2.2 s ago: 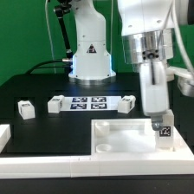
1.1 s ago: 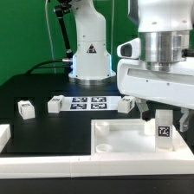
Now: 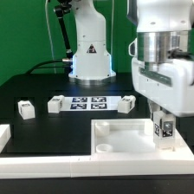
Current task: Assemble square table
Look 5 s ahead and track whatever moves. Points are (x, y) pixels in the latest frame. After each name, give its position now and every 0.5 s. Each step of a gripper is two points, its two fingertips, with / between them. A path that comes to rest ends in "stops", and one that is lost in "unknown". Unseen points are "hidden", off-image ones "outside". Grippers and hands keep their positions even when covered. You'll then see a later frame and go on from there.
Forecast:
gripper: (158, 123)/(166, 127) (168, 124)/(165, 128) (161, 122)/(174, 129) (152, 123)/(181, 130) (157, 126)/(173, 130) (157, 126)/(160, 131) (163, 126)/(161, 131) (161, 123)/(175, 133) (149, 125)/(181, 132) (158, 127)/(171, 131) (159, 126)/(164, 131)

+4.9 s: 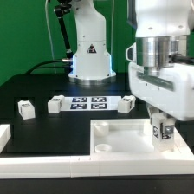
gripper: (158, 126)/(165, 131) (170, 127)/(166, 131) (165, 124)/(176, 133) (153, 126)/(180, 133) (148, 127)/(176, 132) (161, 129)/(162, 130) (160, 130)/(160, 130) (147, 125)/(169, 128) (153, 124)/(190, 125) (150, 126)/(186, 126) (150, 128)/(180, 128)

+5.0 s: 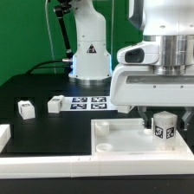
gripper: (150, 128)/(180, 128) (153, 127)/(176, 129) (155, 126)/(172, 131) (161, 125)/(169, 132) (169, 126)/(165, 132) (170, 126)/(163, 132) (171, 125)/(162, 133) (162, 124)/(170, 133) (153, 122)/(183, 129) (144, 126)/(180, 129) (150, 127)/(171, 130)

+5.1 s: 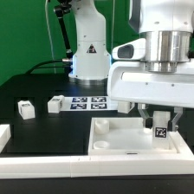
white table leg: (161, 130) (166, 130) stops
gripper: (152, 128)/(168, 130) (154, 129)/(157, 129) (152, 131)/(152, 131) (150, 123)/(172, 128) (143, 111)/(179, 117) (141, 107)/(177, 112) (141, 107)/(176, 113) (124, 104)/(153, 108) (121, 105)/(150, 109) (106, 99)/(132, 102) (99, 98)/(123, 102)

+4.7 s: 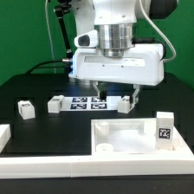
white table leg: (126, 104) (126, 104) (126, 104) (126, 104) (126, 104) (126, 104) (126, 104) (126, 105) (124, 101) (118, 85) (116, 78)
gripper: (105, 99)/(131, 102) (96, 96)/(118, 100) (100, 92)/(123, 97) (103, 94)/(125, 99) (111, 101)/(132, 106) (114, 103)/(134, 107) (117, 103)/(136, 107) (121, 104)/(130, 106) (121, 104)/(129, 106) (112, 77)/(123, 78) (111, 79)/(122, 79)

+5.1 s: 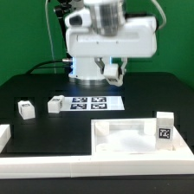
white table leg: (113, 75) (113, 72) (122, 78) (120, 81) (114, 89) (107, 101) (101, 112) (102, 120) (104, 126) (106, 129) (107, 130)
gripper: (108, 75)/(120, 76) (106, 69)/(119, 68) (115, 72)/(130, 71) (115, 73)/(131, 72) (101, 85)/(118, 85) (101, 84)/(117, 85) (96, 107)/(111, 108) (96, 112)/(112, 114) (98, 119)/(114, 121) (100, 124)/(115, 126) (91, 123)/(123, 128)

